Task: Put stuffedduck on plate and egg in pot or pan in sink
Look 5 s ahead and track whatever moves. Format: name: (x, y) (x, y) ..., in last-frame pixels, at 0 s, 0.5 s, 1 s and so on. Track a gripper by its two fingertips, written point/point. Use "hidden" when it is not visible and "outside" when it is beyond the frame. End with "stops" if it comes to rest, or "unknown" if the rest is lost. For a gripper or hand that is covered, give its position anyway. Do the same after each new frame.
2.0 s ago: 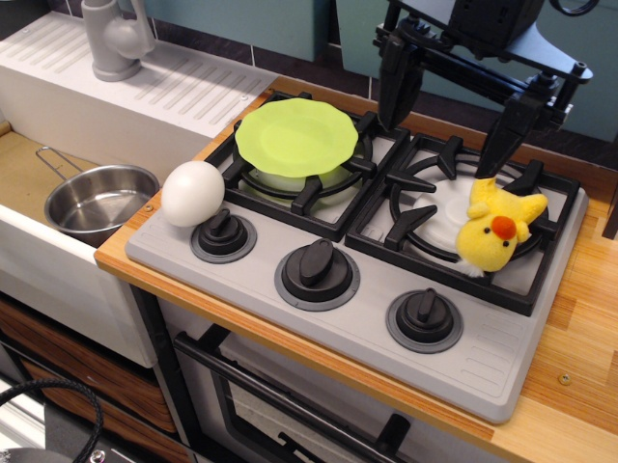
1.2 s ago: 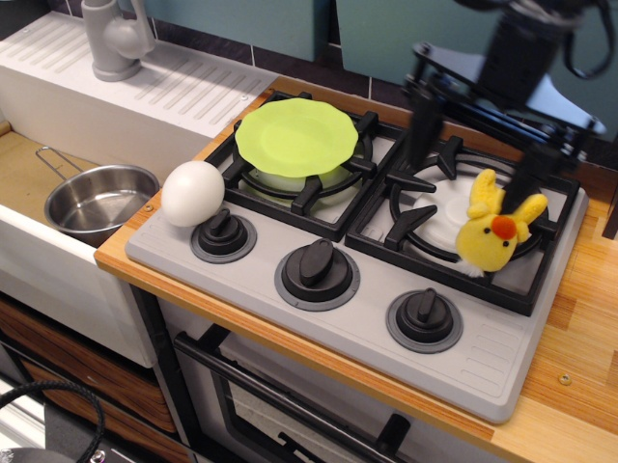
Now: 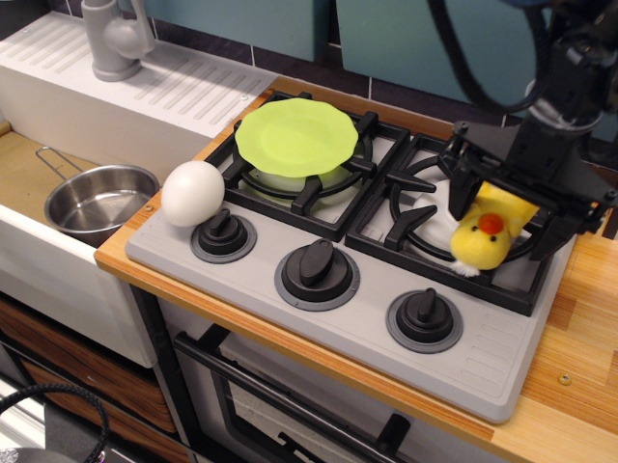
yellow stuffed duck: (491, 223) (488, 227) (492, 231) (465, 180) (367, 148) (324, 133) (316, 101) (301, 83) (296, 92) (304, 117) (313, 133)
black robot gripper: (457, 219)/(537, 258) (453, 226)/(525, 263) (463, 234)/(512, 257) (436, 185)/(484, 211) (349, 147)/(386, 169) (309, 135)/(341, 157) (304, 104)/(333, 123) (291, 85)/(316, 105) (276, 75)/(309, 103) (273, 75)/(318, 114) (280, 83)/(329, 126)

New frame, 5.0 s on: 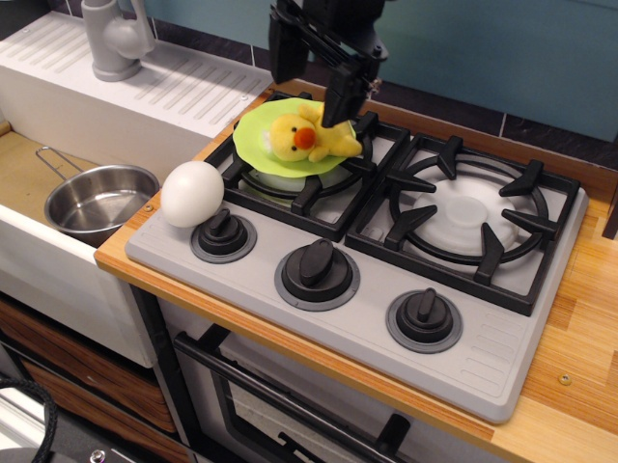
black robot gripper: (280, 83)/(329, 126) (239, 66)/(285, 108) (198, 49)/(241, 90) (194, 53)/(239, 93) (172, 70)/(225, 109) (135, 102)/(195, 133) (122, 131)/(182, 159) (131, 141)/(189, 170) (139, 153)/(198, 181) (145, 168)/(202, 196) (155, 186)/(212, 213)

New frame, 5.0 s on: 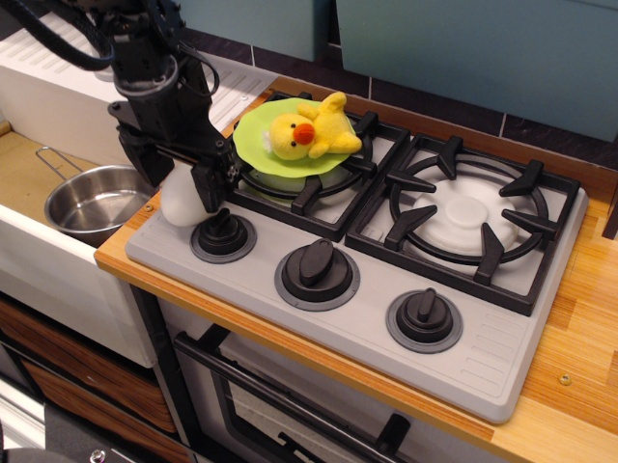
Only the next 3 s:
white egg: (191, 194) (187, 192) (186, 197) (149, 173) (115, 119) (106, 133) (97, 147)
black robot gripper: (155, 186)/(212, 213) (153, 200)/(210, 226) (154, 205)/(207, 230) (119, 181)/(167, 203) (84, 124)/(126, 149) (80, 137)/(115, 161) (75, 150)/(104, 174)

